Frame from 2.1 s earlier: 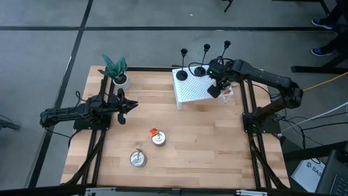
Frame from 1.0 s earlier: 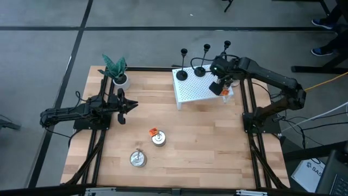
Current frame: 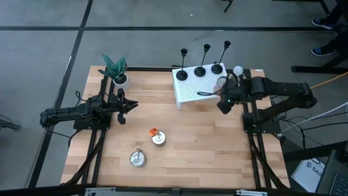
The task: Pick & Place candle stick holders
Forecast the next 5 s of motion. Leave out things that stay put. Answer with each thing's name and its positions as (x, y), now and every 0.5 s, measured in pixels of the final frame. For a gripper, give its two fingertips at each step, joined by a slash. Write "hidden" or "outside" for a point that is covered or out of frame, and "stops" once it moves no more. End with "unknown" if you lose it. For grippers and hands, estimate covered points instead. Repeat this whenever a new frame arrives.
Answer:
robot's right gripper: (225, 100)/(230, 96) (221, 113)/(221, 112) (221, 117)/(221, 116) (220, 111)/(221, 111) (218, 108)/(218, 108) (219, 104)/(219, 103) (219, 100)/(220, 99) (220, 96)/(221, 96) (221, 94)/(222, 94) (222, 92)/(223, 92) (218, 100)/(219, 100)

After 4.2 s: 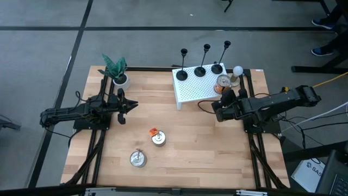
robot's right gripper: (222, 93)/(223, 92) (222, 94)/(222, 94) (215, 108)/(216, 108) (208, 123)/(208, 122) (200, 138)/(203, 130) (193, 146)/(196, 134) (186, 154)/(188, 142) (170, 152)/(174, 140) (163, 148)/(168, 134) (161, 144)/(167, 131) (161, 144)/(167, 132)

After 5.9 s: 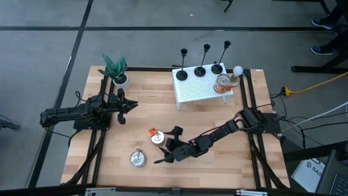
silver candle tin with orange tag: (158, 138) (156, 140) (155, 140) (154, 139) (154, 140) (154, 139) (155, 137) (157, 134) (161, 129) (172, 120) (182, 110)
robot's right gripper: (159, 146)/(164, 132) (155, 147)/(159, 133) (153, 146)/(156, 131) (152, 146)/(156, 133) (152, 147)/(155, 133) (152, 144)/(156, 132) (152, 144)/(156, 131) (154, 140)/(160, 127) (157, 134)/(165, 122) (166, 125)/(176, 116) (176, 113)/(188, 106)

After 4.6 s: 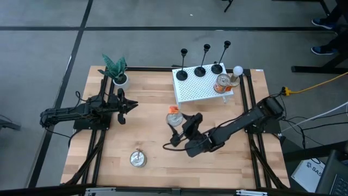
silver candle tin with orange tag: (175, 118) (184, 108) (186, 102) (192, 97) (197, 89) (202, 87) stops
robot's right gripper: (169, 123)/(179, 113) (177, 111)/(189, 105) (181, 105)/(193, 100) (186, 101)/(198, 96) (191, 91)/(204, 88) (196, 87)/(209, 86) (199, 85)/(212, 85) (199, 84)/(212, 84) (198, 84)/(212, 84) (197, 83)/(211, 82) (198, 81)/(213, 80)

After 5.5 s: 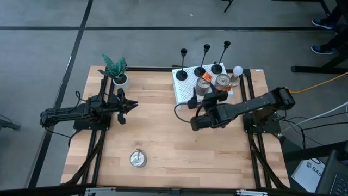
robot's right gripper: (194, 86)/(210, 83) (185, 98)/(200, 90) (170, 118)/(179, 104) (161, 144)/(162, 127) (158, 159)/(158, 142) (158, 164)/(156, 148) (157, 168)/(155, 152) (154, 175)/(150, 159) (148, 170)/(147, 153) (145, 167)/(145, 151) (137, 167)/(137, 151)

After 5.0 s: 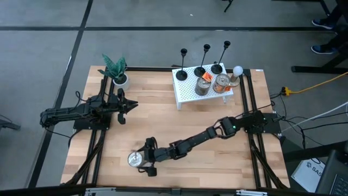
silver candle tin: (137, 159) (135, 161) (134, 160) (135, 153) (136, 146) (137, 144) (138, 138) (144, 127) (154, 116) (164, 108) (171, 103)
robot's right gripper: (137, 167)/(137, 151) (135, 169)/(133, 153) (133, 168)/(132, 153) (131, 158)/(133, 144) (131, 151)/(135, 139) (132, 148)/(137, 136) (134, 143)/(140, 132) (137, 132)/(145, 121) (146, 117)/(157, 108) (158, 107)/(170, 101) (165, 101)/(179, 96)

